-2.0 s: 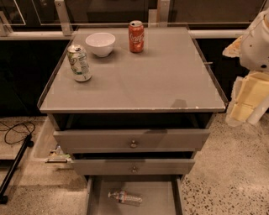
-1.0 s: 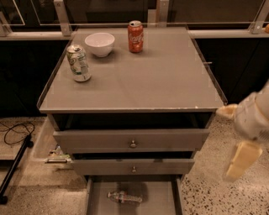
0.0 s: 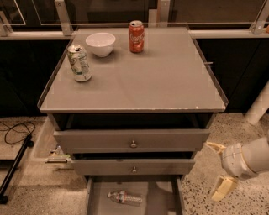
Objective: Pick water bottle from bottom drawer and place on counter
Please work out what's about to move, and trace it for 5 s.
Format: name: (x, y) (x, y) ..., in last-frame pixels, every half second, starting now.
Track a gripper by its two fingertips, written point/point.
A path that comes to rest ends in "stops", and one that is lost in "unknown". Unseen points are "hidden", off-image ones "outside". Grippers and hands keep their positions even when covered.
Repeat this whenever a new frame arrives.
robot gripper: (205, 144)/(214, 199) (203, 148)/(212, 202) (199, 155)/(206, 211) (188, 161)/(189, 213) (179, 165)/(175, 213) (176, 168)/(171, 213) (169, 170)/(164, 213) (160, 172)/(157, 213) (151, 176)/(150, 213) (150, 176)/(149, 213) (145, 180)/(143, 213)

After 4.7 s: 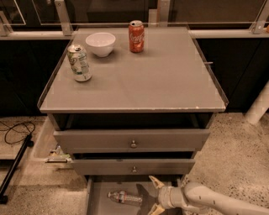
clear plastic water bottle: (126, 198) (126, 198) (126, 198) (126, 198) (126, 198) (126, 197) (124, 198) (125, 198) (126, 199) (132, 195) (138, 191)
robot gripper: (149, 176)/(148, 213) (142, 181)/(141, 213) (136, 182)/(137, 213) (134, 182)/(133, 213) (133, 183)/(131, 213) (131, 189)/(128, 210) (129, 191)/(127, 206) (129, 192)/(127, 206) (130, 193)/(128, 207) (137, 189)/(135, 204) (144, 185)/(142, 201)

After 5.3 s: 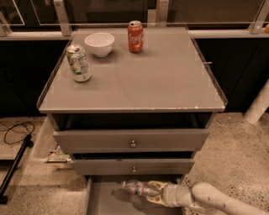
clear plastic water bottle: (142, 189) (150, 181) (155, 173) (154, 175) (153, 179) (154, 172) (160, 156) (175, 125) (180, 115) (176, 103) (170, 84)
robot gripper: (148, 183)/(147, 199) (156, 174)/(154, 191) (161, 165)/(161, 182) (160, 167)/(160, 185) (159, 171)/(159, 189) (162, 163)/(162, 183) (166, 145)/(168, 167) (181, 112)/(181, 138) (186, 101)/(186, 128) (183, 91)/(182, 117) (177, 72)/(177, 97)

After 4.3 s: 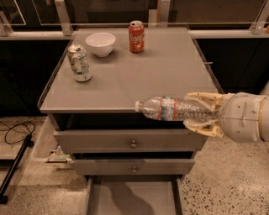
clear plastic water bottle: (178, 110) (172, 90) (162, 78) (155, 70) (159, 65) (160, 66) (161, 68) (161, 69) (161, 70) stops
robot gripper: (185, 97)/(184, 123) (179, 78)/(179, 103) (170, 66)/(170, 90) (164, 60)/(164, 81) (168, 57)/(166, 76) (169, 58)/(165, 76) (170, 60)/(164, 76) (170, 61)/(163, 76) (170, 62)/(163, 76) (170, 63)/(163, 77) (171, 62)/(162, 81)

